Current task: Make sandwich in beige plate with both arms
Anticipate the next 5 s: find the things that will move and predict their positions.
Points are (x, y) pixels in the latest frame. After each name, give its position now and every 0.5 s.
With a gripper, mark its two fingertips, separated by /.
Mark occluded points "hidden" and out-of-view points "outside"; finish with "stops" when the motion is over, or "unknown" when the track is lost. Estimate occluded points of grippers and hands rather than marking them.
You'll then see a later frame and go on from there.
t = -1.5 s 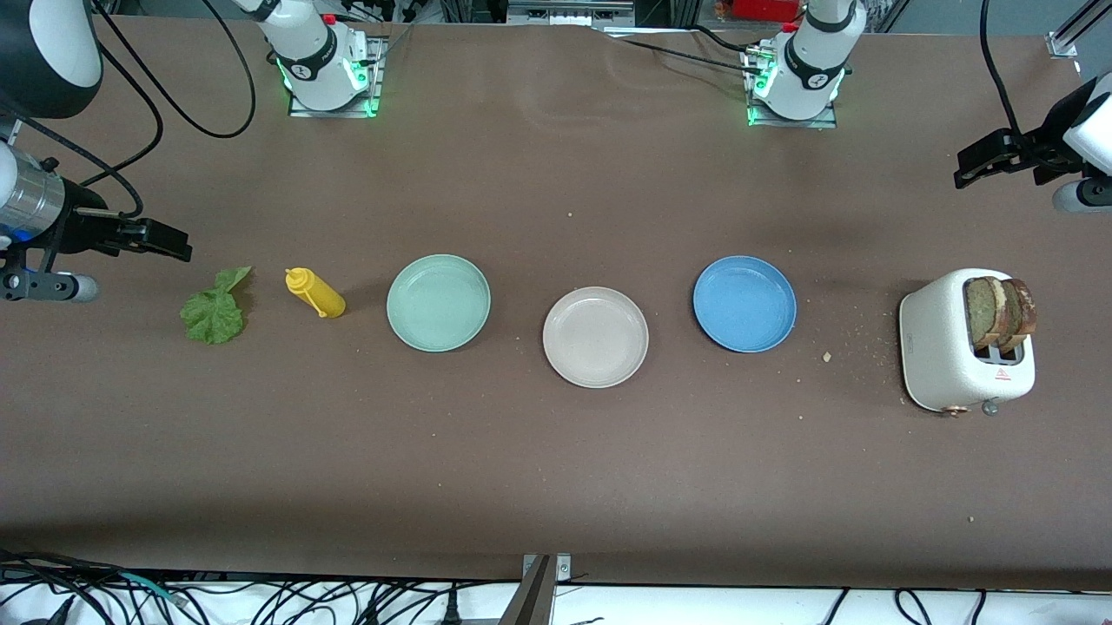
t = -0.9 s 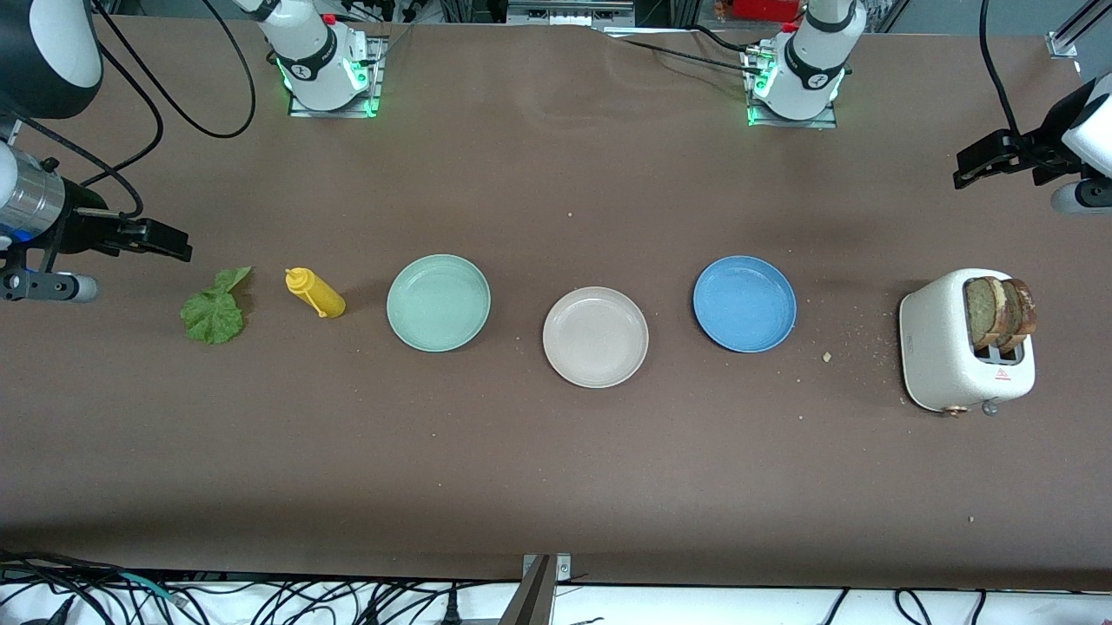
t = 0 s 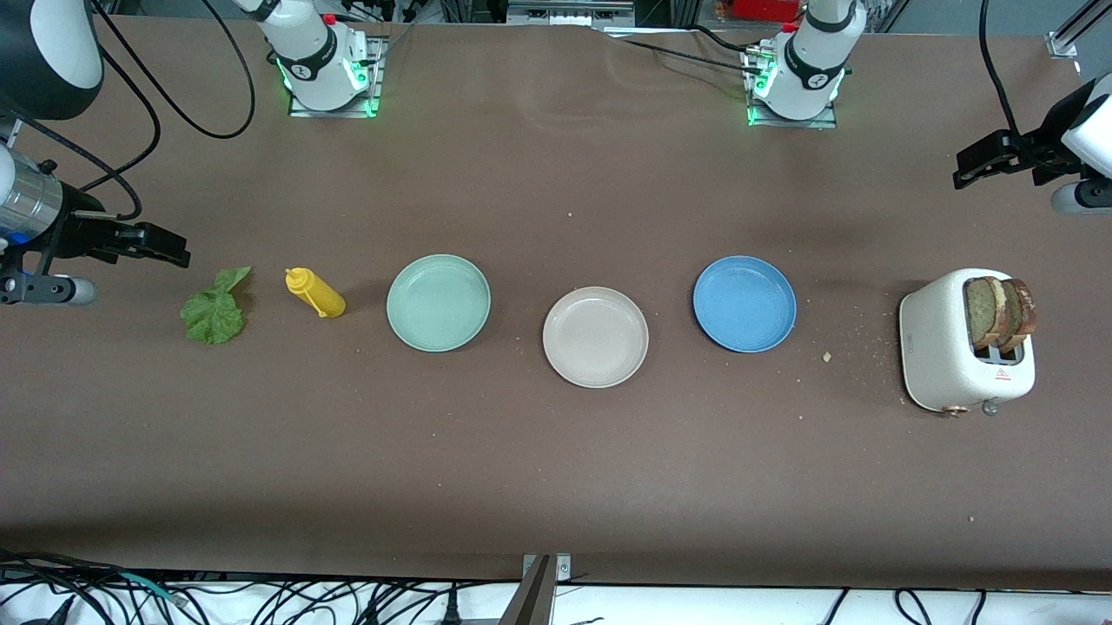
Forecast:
bread slice: (978, 312) (978, 312) (978, 312) (978, 312) (978, 312) (978, 312) (978, 312) (978, 312) (978, 312) (993, 304) (953, 277)
robot's left gripper: (959, 181)/(1032, 177) (961, 181)/(1034, 178) (1020, 205)/(1090, 199) (1007, 246)/(1070, 242) (981, 283)/(1038, 279) (961, 296)/(1015, 292) (958, 299)/(1011, 295) (961, 303)/(992, 301) (984, 300)/(991, 300) (1013, 286)/(1018, 287) (1019, 247)/(1023, 249)

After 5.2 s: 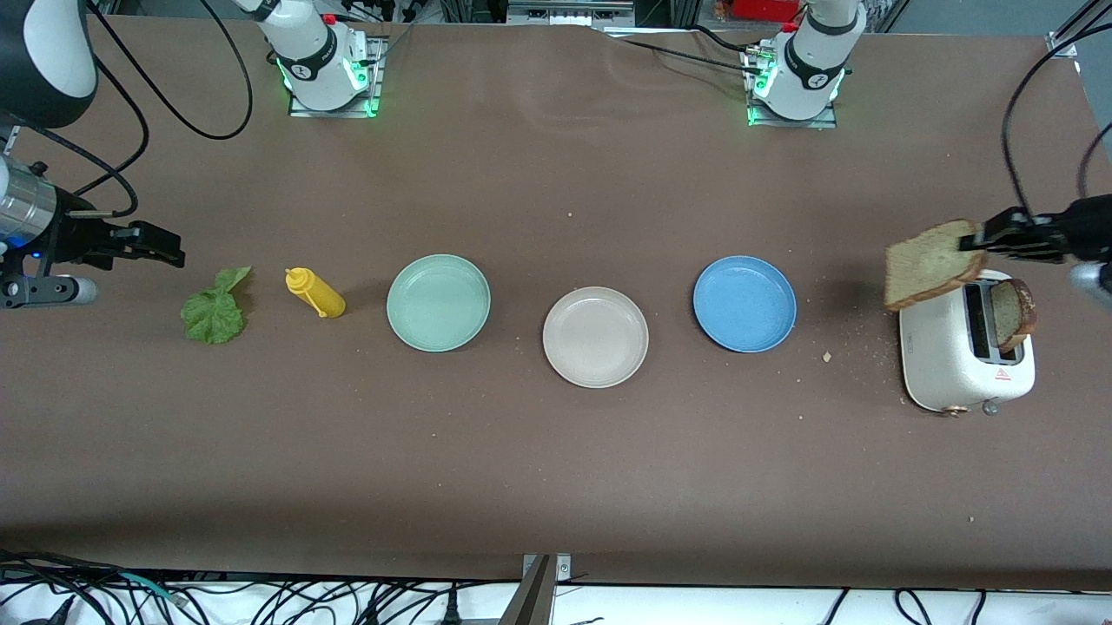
bread slice: (933, 264) (790, 296) (688, 323) (631, 324) (602, 326) (595, 331) stops
yellow mustard bottle: (314, 292) (314, 292) (314, 292) (314, 292) (314, 292) (314, 292) (314, 292) (314, 292) (316, 294) (326, 307) (355, 328)
robot's left gripper: (954, 245)/(957, 247) (802, 284)/(803, 286) (711, 310)/(713, 312) (647, 316)/(648, 317) (610, 314)/(612, 314) (614, 317)/(625, 323) (655, 329)/(677, 342) (741, 334)/(776, 345) (811, 333)/(856, 341) (887, 315)/(937, 319) (902, 283)/(961, 283)
robot's right gripper: (112, 264)/(178, 260) (125, 276)/(169, 242) (193, 281)/(213, 235) (246, 274)/(258, 229) (275, 284)/(283, 241) (290, 293)/(299, 250) (309, 304)/(318, 261) (308, 310)/(318, 267) (315, 312)/(326, 271) (337, 317)/(341, 302) (359, 341)/(361, 332)

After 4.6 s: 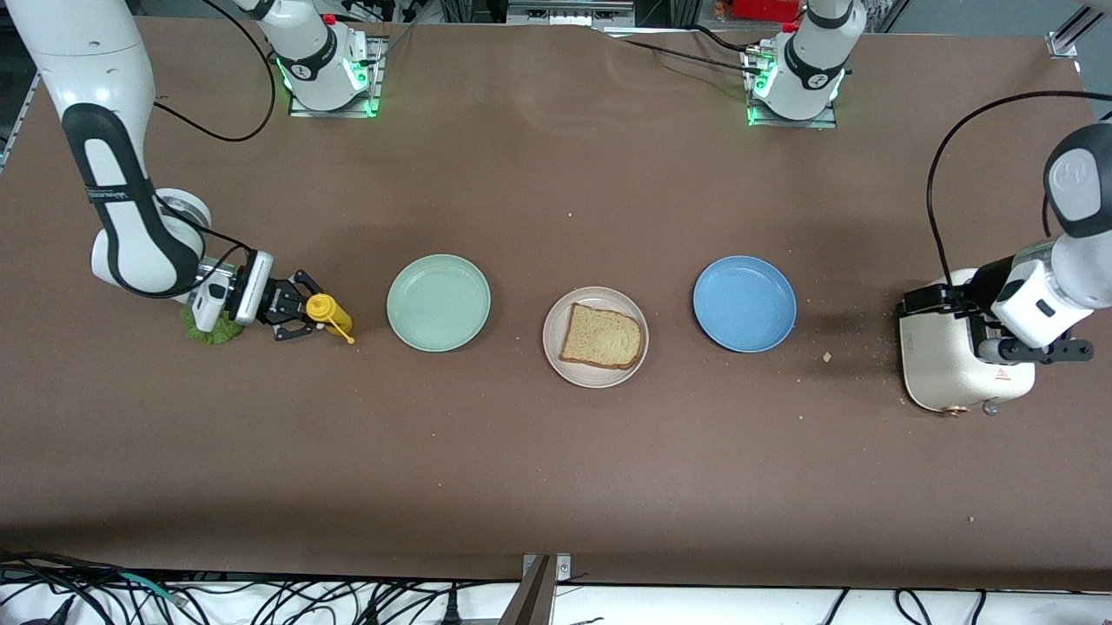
yellow mustard bottle: (328, 314) (362, 331) (409, 335) (447, 316) (471, 312) (490, 314) (510, 315) (513, 321) (468, 335) (411, 332) (362, 310)
robot's left gripper: (900, 310)/(952, 311) (904, 271)/(965, 271) (923, 217)/(989, 218) (939, 210)/(1007, 210) (942, 203)/(1011, 203) stops
robot's right gripper: (339, 324)/(342, 313) (367, 341)/(368, 334) (393, 347)/(395, 339) (437, 324)/(439, 317) (462, 300)/(464, 294) (490, 312)/(492, 307) (496, 321)/(497, 317) (499, 324)/(500, 319) (452, 342)/(455, 336) (397, 354)/(400, 347) (316, 349)/(318, 341)

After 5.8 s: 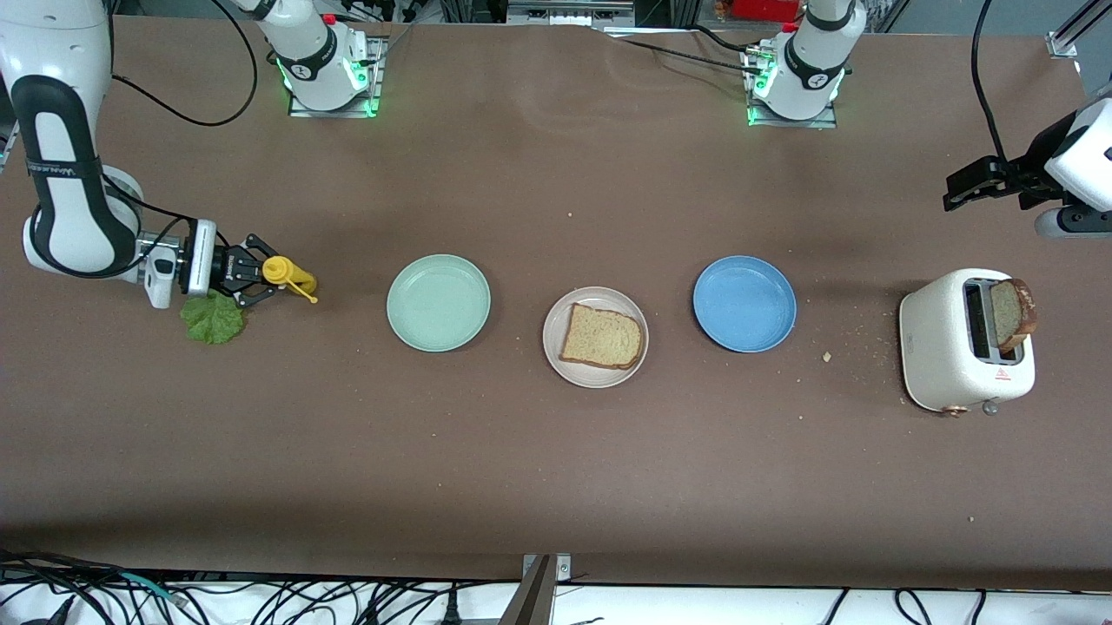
robot's right gripper: (302, 282)/(303, 275) (314, 278)/(314, 271) (315, 282)/(317, 265) (297, 293)/(303, 254) (235, 295)/(242, 252) (170, 297)/(188, 257) (102, 278)/(145, 256) (116, 294)/(166, 284) (157, 289)/(204, 284) (182, 297)/(227, 295) (210, 300)/(233, 300)

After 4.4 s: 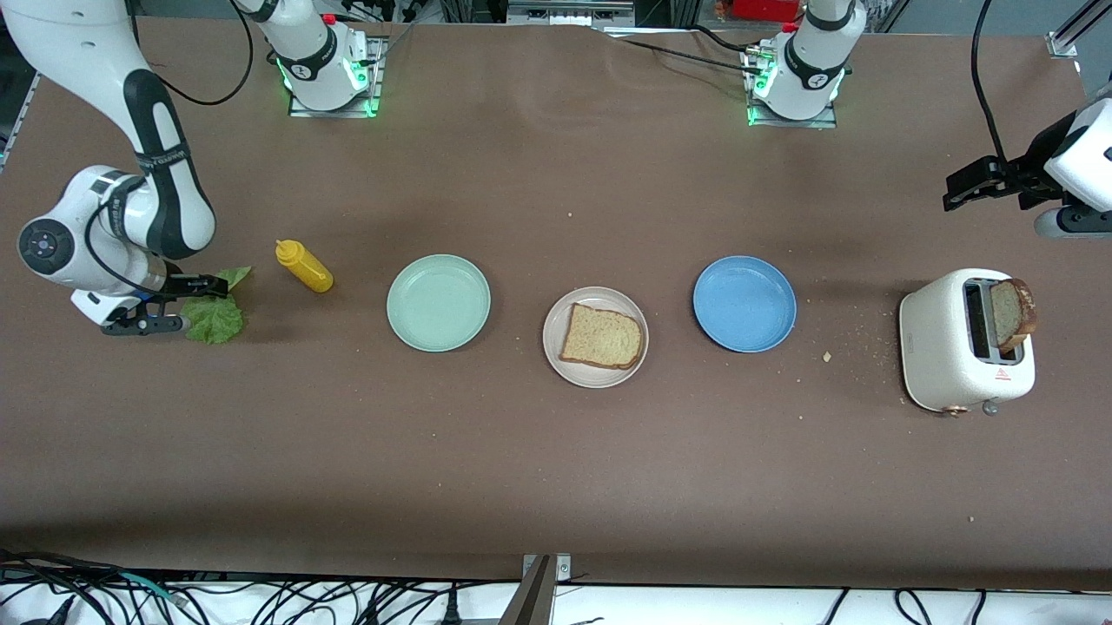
green lettuce leaf: (214, 309) (217, 307) (212, 304) (191, 286) (192, 270) (320, 280) (462, 298) (566, 313) (582, 323) (591, 329) (592, 337)
robot's right gripper: (175, 296)/(221, 293) (206, 300)/(237, 299) (216, 302)/(222, 301) (207, 284)/(212, 283) (194, 265)/(198, 265) (324, 271)/(328, 272) (469, 292)/(471, 296) (568, 305)/(570, 310) (588, 318)/(589, 322) (597, 323)/(599, 326) (599, 324)/(602, 333)

